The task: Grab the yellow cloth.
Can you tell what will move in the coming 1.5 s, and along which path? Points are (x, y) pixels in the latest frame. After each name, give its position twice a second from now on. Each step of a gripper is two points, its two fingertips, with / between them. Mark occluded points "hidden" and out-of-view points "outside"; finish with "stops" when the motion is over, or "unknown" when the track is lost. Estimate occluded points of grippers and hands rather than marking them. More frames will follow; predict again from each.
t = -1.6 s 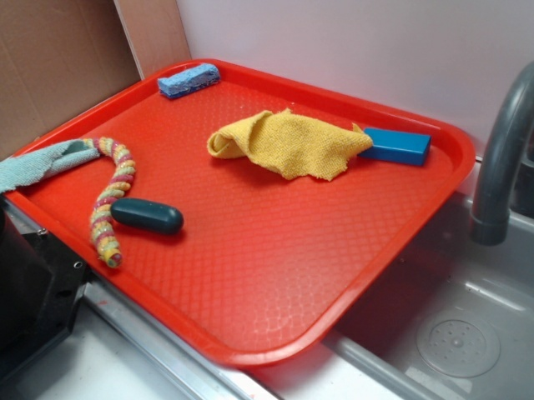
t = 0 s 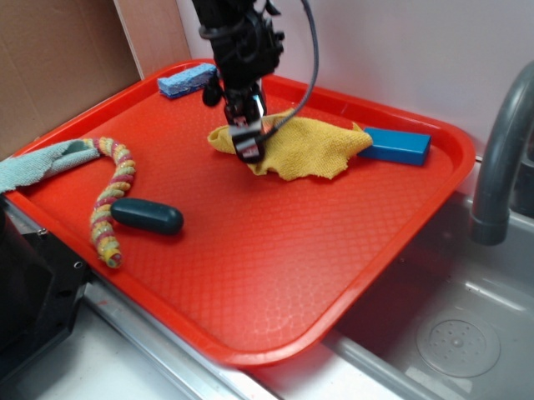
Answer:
yellow cloth: (292, 146) (268, 140) (167, 50) (90, 7)
robot's right gripper: (268, 126)/(267, 157) (246, 147)/(248, 162) (140, 51)/(147, 59) (85, 4)/(104, 5)

